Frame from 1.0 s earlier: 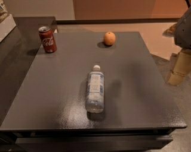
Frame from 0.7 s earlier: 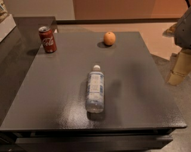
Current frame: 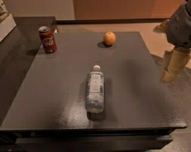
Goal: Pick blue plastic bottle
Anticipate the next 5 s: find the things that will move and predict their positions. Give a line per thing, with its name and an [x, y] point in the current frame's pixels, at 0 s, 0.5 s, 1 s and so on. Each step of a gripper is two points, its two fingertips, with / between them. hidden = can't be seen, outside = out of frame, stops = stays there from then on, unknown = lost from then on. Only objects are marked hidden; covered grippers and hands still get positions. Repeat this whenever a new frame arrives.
clear plastic bottle with blue label: [95, 90] [95, 90] [95, 90] [95, 90] [95, 90] [96, 90] [96, 90] [96, 89] [93, 84] [86, 68] [81, 51]
robot gripper: [153, 30]/[164, 81] [125, 29]/[146, 80] [104, 36]/[136, 80] [87, 48]/[129, 81] [71, 60]/[121, 81] [77, 69]/[118, 84] [83, 79]/[114, 86] [87, 83]/[111, 86] [87, 77]/[107, 83] [83, 60]/[103, 68] [81, 43]/[99, 54]

